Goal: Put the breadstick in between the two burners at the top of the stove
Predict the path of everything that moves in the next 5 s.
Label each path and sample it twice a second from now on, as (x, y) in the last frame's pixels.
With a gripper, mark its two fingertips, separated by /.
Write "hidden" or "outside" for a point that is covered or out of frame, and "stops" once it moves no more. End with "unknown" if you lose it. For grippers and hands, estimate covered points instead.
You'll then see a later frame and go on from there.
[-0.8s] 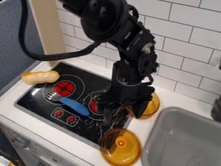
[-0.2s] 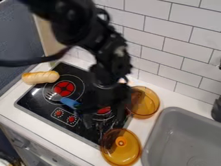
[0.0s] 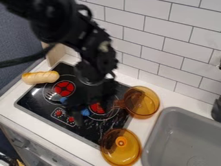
toy breadstick: (40, 77) (40, 77) (40, 77) (40, 77) (40, 77) (45, 78) (49, 80) (52, 71) (58, 61) (82, 66) (89, 76)
black robot gripper: (79, 125)/(106, 112) (54, 108)/(75, 91) (32, 94)/(51, 79) (27, 87)/(40, 71) (26, 83)/(35, 68) (30, 85)/(39, 71) (35, 87)/(43, 74) (39, 79)/(49, 68) (45, 63)/(62, 56) (73, 61)/(91, 64) (83, 70)/(99, 75)

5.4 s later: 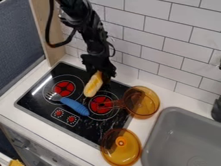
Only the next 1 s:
black robot gripper: (91, 77)/(106, 84) (90, 78)/(107, 86) (85, 78)/(106, 88)

